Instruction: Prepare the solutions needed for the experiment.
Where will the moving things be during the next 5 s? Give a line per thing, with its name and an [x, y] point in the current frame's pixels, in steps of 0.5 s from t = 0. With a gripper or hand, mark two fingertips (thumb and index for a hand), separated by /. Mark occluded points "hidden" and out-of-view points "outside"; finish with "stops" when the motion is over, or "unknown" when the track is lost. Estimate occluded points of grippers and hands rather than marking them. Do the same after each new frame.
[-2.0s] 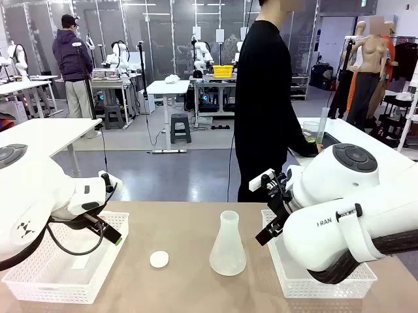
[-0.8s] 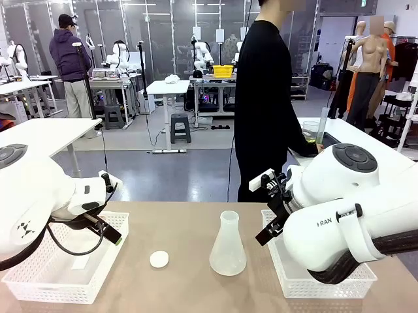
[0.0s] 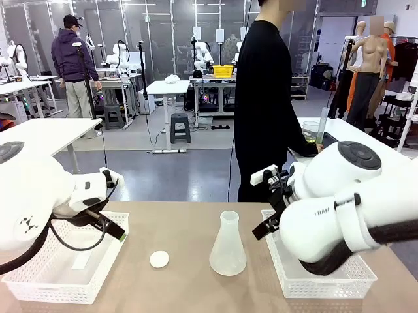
plastic graduated cylinder: [321, 130] [321, 130] [321, 130] [321, 130] [321, 130] [317, 128] [308, 127] [291, 128] [260, 133] [216, 137] [193, 139]
clear plastic beaker: [311, 132] [311, 132] [311, 132] [311, 132] [311, 132] [311, 132] [309, 133] [304, 134] [284, 137] [249, 141] [227, 146]
hand on the left: [319, 145]/[323, 147] [319, 143]/[323, 146] [323, 135]/[328, 139] [320, 135]/[326, 139] [319, 135]/[324, 139] [316, 133]/[321, 137] [308, 132]/[311, 137] [293, 134]/[295, 139] [261, 139]/[262, 144] [219, 145]/[220, 152] [198, 147]/[196, 155]
hand on the right: outside outside [300, 125]/[304, 122] [300, 125]/[305, 122] [301, 125]/[305, 122] [301, 125]/[306, 122] [300, 125]/[305, 122] [295, 125]/[300, 123] [279, 125]/[286, 125] [250, 130]/[258, 130] [232, 133]/[238, 139]
robot's left gripper: [122, 237]/[102, 224] [120, 215]/[99, 209] [125, 213]/[104, 210] [116, 197]/[101, 203] [118, 194]/[104, 201] [120, 179]/[115, 188] [120, 178]/[117, 187] [121, 176]/[118, 196] [108, 171]/[113, 196] stops
robot's right gripper: [280, 223]/[257, 236] [284, 207]/[257, 209] [282, 209]/[255, 209] [284, 203]/[258, 195] [283, 202]/[259, 192] [272, 195]/[255, 177] [268, 196]/[253, 177] [266, 191]/[253, 171] [260, 191]/[252, 169] [264, 190]/[256, 168] [265, 193]/[256, 172]

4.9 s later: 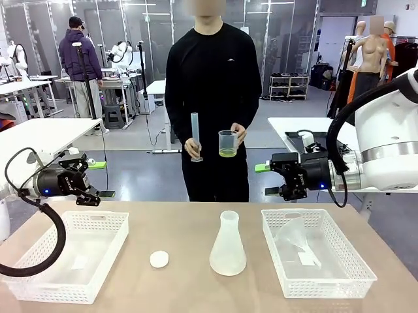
plastic graduated cylinder: [195, 137] [185, 145] [178, 156] [170, 167] [166, 171] [162, 173] [158, 174] [162, 174] [166, 175] [168, 177] [171, 178]
clear plastic beaker: [228, 143] [221, 155] [220, 168] [219, 181] [217, 185] [216, 184] [221, 181] [221, 182] [216, 188] [215, 190] [219, 191]
hand on the left: [199, 145]/[199, 153] [191, 153]/[188, 160] [184, 164]/[180, 173] [177, 176]/[172, 185] [172, 181]/[167, 191] [168, 184]/[164, 192] [165, 185]/[162, 193] [169, 186]/[167, 193] [172, 187]/[170, 195] [176, 189]/[172, 196] [179, 190]/[175, 197]
hand on the right: [233, 132]/[239, 138] [227, 140]/[233, 146] [226, 152]/[232, 158] [226, 164]/[232, 170] [224, 167]/[231, 173] [221, 165]/[229, 171] [224, 163]/[233, 168] [225, 164]/[233, 170] [222, 170]/[230, 176] [223, 171]/[230, 179] [226, 172]/[233, 179]
robot's right gripper: [264, 192]/[255, 170] [288, 191]/[269, 186] [295, 192]/[274, 196] [292, 191]/[274, 197] [306, 185]/[305, 205] [305, 186]/[306, 206] [296, 199]/[303, 218] [296, 207]/[308, 222] [288, 215]/[301, 228] [290, 225]/[302, 234] [294, 230]/[298, 234]

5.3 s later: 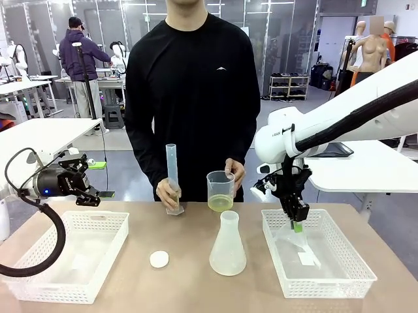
clear plastic funnel: [297, 239] [296, 224] [295, 205] [299, 172] [300, 167] [300, 170] [265, 161] [234, 159] [221, 162] [222, 165] [223, 172]
robot's right gripper: [297, 230]/[297, 231] [300, 226]/[301, 227] [296, 199]/[297, 200] [303, 168]/[303, 169] [309, 167]/[310, 169] [308, 167]/[308, 169] [277, 163]/[277, 165] [234, 157]/[234, 159] [227, 163]/[227, 166] [227, 165]/[227, 167] [230, 174]/[230, 177]

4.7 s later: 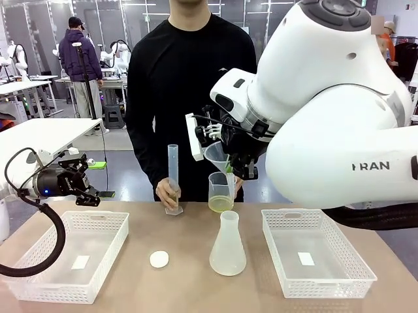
clear plastic funnel: [223, 166] [223, 175] [224, 184] [223, 192] [223, 201] [225, 207] [227, 208] stops
clear plastic beaker: [221, 192] [221, 192] [221, 190] [221, 190] [221, 190] [221, 191] [222, 191] [223, 192] [224, 192] [227, 193] [232, 191]
hand on the right: [229, 174]/[236, 181] [229, 173]/[236, 180] [229, 172]/[236, 179] [228, 172]/[236, 179] [228, 172]/[236, 179] [229, 173]/[236, 179] [229, 173]/[237, 180] [230, 173]/[238, 180] [231, 174]/[239, 180] [234, 174]/[242, 180] [239, 172]/[247, 178]
robot's right gripper: [229, 168]/[230, 170] [230, 179]/[230, 181] [229, 186]/[229, 188] [227, 195]/[227, 197] [226, 204]/[226, 206] [228, 211]/[228, 213] [230, 205]/[230, 224] [233, 204]/[233, 227] [232, 204]/[232, 227] [232, 203]/[233, 226] [259, 179]/[256, 202]

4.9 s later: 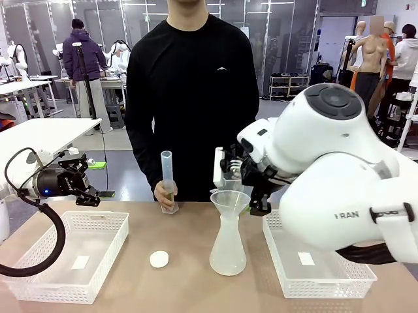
plastic graduated cylinder: [168, 182] [173, 179] [177, 175] [181, 173] [183, 173] [182, 173] [183, 172] [183, 170] [185, 170] stops
clear plastic beaker: [231, 193] [238, 185] [246, 178] [252, 171] stops
hand on the left: [176, 189]/[172, 198] [177, 181]/[173, 192] [177, 172]/[173, 187] [178, 166]/[174, 183] [180, 164]/[173, 179] [179, 164]/[172, 179] [180, 162]/[172, 177] [180, 160]/[171, 175] [181, 159]/[172, 173] stops
hand on the right: [238, 174]/[246, 179] [242, 165]/[250, 170] [247, 156]/[255, 161] [250, 148]/[259, 154] [248, 149]/[258, 153] [246, 152]/[255, 154] [242, 153]/[252, 154] [239, 154]/[248, 154] [236, 155]/[244, 155] [233, 156]/[240, 156] [233, 152]/[241, 153]
robot's right gripper: [253, 183]/[251, 207] [282, 182]/[270, 197] [292, 180]/[277, 186] [286, 184]/[271, 190] [286, 205]/[277, 195] [301, 198]/[302, 180] [295, 199]/[297, 180] [295, 206]/[297, 187] stops

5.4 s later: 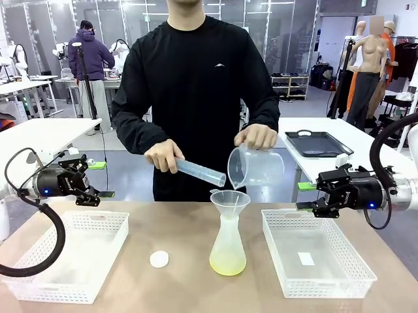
plastic graduated cylinder: [187, 168] [171, 172] [166, 165] [177, 162] [192, 160] [238, 167] [274, 194] [281, 209] stops
clear plastic beaker: [255, 167] [243, 180] [239, 178] [251, 174] [267, 172] [297, 186] [312, 214] [312, 225] stops
hand on the left: [183, 158]/[174, 172] [174, 174]/[169, 183] [171, 172]/[166, 178] [182, 167]/[179, 174] [196, 164]/[196, 172] [242, 169]/[242, 179] [277, 194]/[278, 203] [252, 190]/[251, 197] [211, 184]/[208, 190] [177, 191]/[174, 198] [143, 198]/[139, 206]
hand on the right: [236, 143]/[250, 146] [245, 160]/[252, 165] [240, 158]/[248, 163] [250, 155]/[258, 159] [264, 153]/[272, 157] [293, 165]/[302, 168] [314, 192]/[324, 195] [303, 193]/[312, 197] [281, 187]/[288, 191] [259, 188]/[265, 194] [238, 190]/[242, 197]
robot's right gripper: [296, 206]/[298, 187] [296, 206]/[298, 187] [296, 204]/[297, 186] [303, 198]/[292, 181] [306, 185]/[289, 169] [307, 183]/[289, 167] [296, 185]/[278, 170] [271, 184]/[250, 172] [266, 188]/[245, 177] [259, 201]/[238, 189] [252, 210]/[234, 199]

